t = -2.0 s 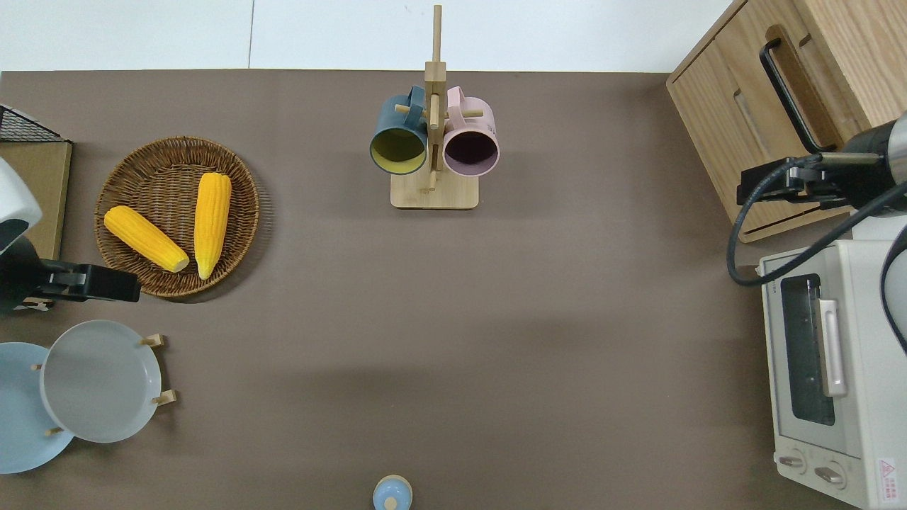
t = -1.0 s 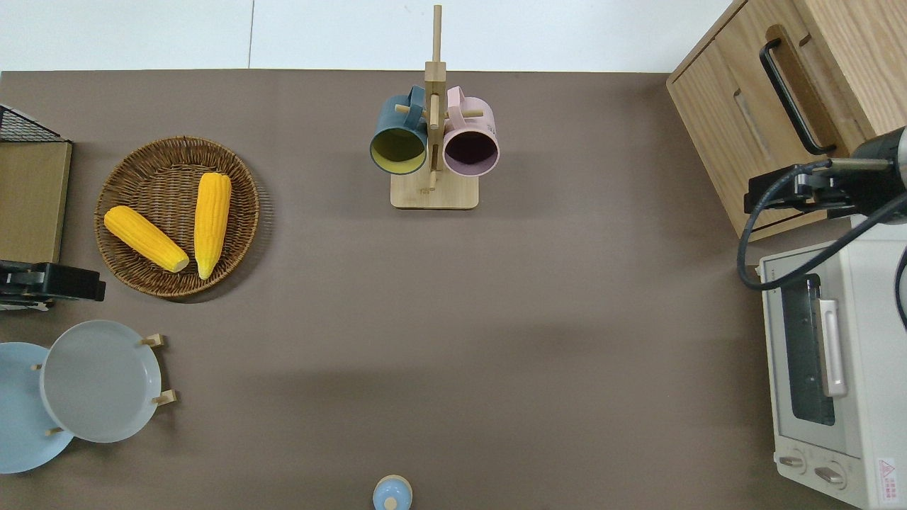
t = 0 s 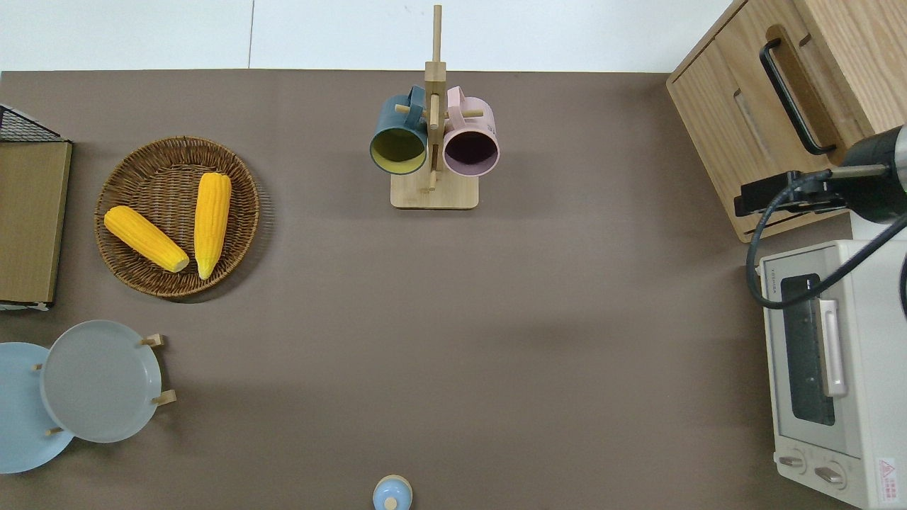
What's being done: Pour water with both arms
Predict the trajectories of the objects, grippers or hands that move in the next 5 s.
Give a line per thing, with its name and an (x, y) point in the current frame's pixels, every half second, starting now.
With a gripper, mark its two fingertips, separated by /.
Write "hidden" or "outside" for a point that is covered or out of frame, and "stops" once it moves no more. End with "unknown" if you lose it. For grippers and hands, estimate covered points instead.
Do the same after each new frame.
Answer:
right gripper: (735, 208)/(741, 190) (650, 199)/(654, 182) (557, 203)/(561, 183) (520, 198)/(528, 178) (482, 193)/(496, 173) (472, 181)/(489, 165) (467, 172)/(487, 159) (470, 169)/(491, 157) (474, 168)/(493, 157) stops

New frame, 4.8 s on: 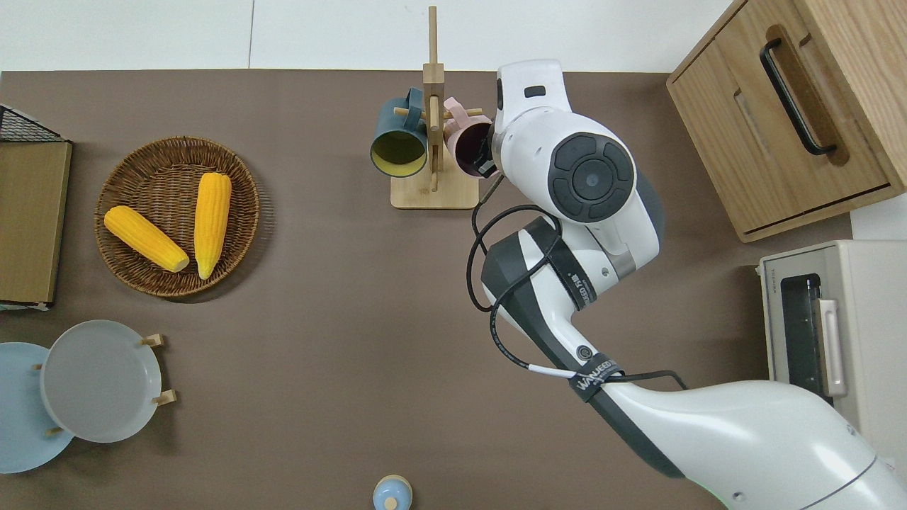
pink mug: (473, 140) (472, 140) (473, 139) (476, 137) (481, 136) (490, 137) (498, 137) (528, 143) (582, 154) (630, 168) (595, 225)
right gripper: (479, 164)/(497, 156) (479, 164)/(497, 156) (479, 163)/(497, 154) (483, 161)/(501, 154) (489, 160)/(507, 153) (498, 159)/(517, 153) (508, 158)/(526, 153) (539, 161)/(557, 159) (595, 168)/(613, 170) (646, 178)/(662, 184) (614, 217)/(629, 225)

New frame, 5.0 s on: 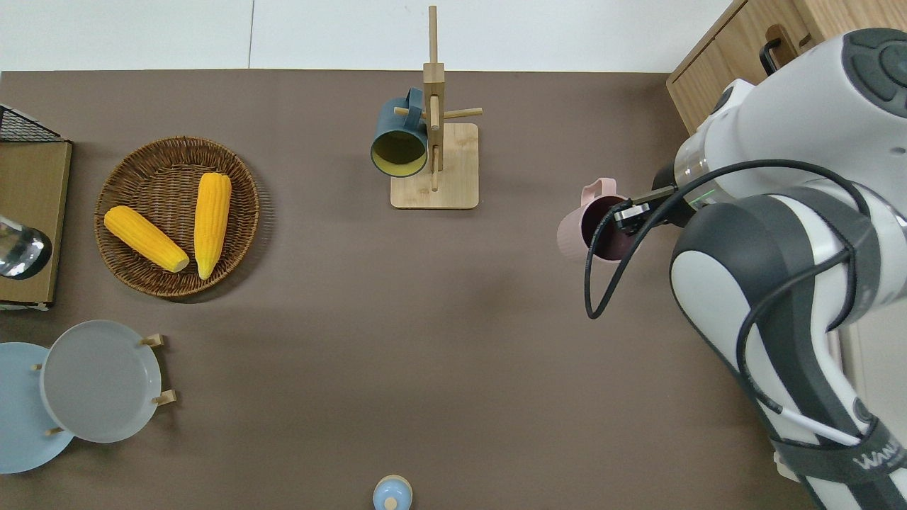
pink mug: (595, 225) (496, 262) (396, 298) (315, 313) (294, 319) (286, 321) stops
white bottle with silver end: (9, 245) (38, 281) (67, 318) (77, 328) (101, 333) (117, 339) (128, 346) (178, 361) (230, 376) (257, 381) (266, 381)
left gripper: outside outside (116, 366)/(123, 333) (118, 367)/(127, 334) (139, 372)/(149, 340) (153, 377)/(163, 344) (163, 383)/(174, 352) (210, 399)/(220, 369) (260, 412)/(268, 386) (285, 411)/(290, 389) (293, 405)/(297, 385)
right gripper: (614, 217)/(629, 225) (502, 253)/(514, 252) (390, 289)/(398, 278) (305, 304)/(314, 290) (284, 314)/(292, 300) (276, 314)/(284, 301) (296, 307)/(299, 290) (429, 276)/(431, 260) (580, 251)/(583, 236) (690, 256)/(689, 241) (726, 268)/(723, 252)

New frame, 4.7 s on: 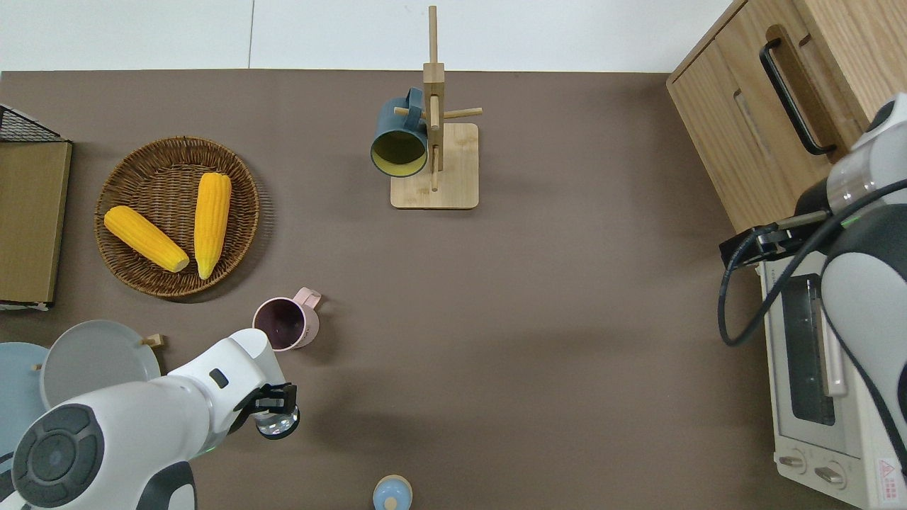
left gripper: (291, 409)/(295, 388) (294, 403)/(298, 383) (298, 396)/(301, 378) (300, 391)/(303, 373) (296, 390)/(299, 372) (291, 392)/(293, 372) stops
right gripper: (723, 261)/(720, 245) (728, 272)/(724, 255) (733, 283)/(728, 265) (736, 292)/(730, 274) stops

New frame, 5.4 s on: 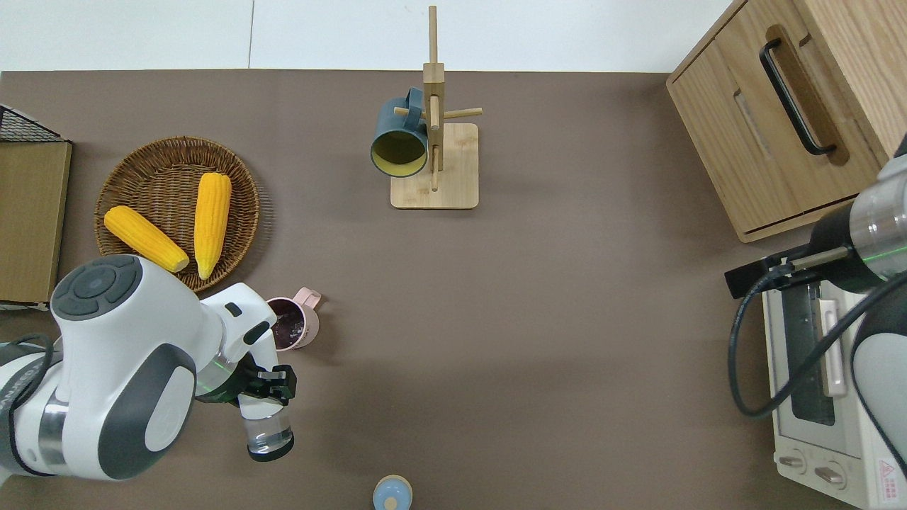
white bottle with silver end: (261, 397) (262, 393) (264, 390) (268, 387) (269, 387) (241, 381) (159, 334) (53, 269) hidden hidden hidden
left gripper: (292, 395)/(293, 373) (294, 394)/(295, 371) (295, 392)/(297, 369) (300, 392)/(301, 371) (301, 398)/(303, 381) (273, 399)/(275, 379) (196, 361)/(201, 334) outside outside outside outside

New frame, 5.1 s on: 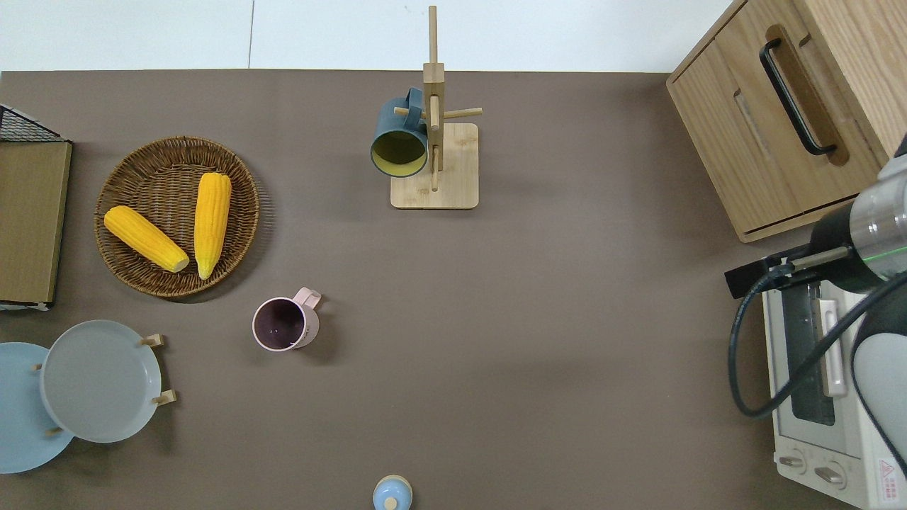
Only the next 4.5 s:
left gripper: outside outside outside outside outside outside (26, 246)/(23, 232) (125, 242)/(117, 223) (173, 255)/(169, 237) (211, 265)/(211, 248)

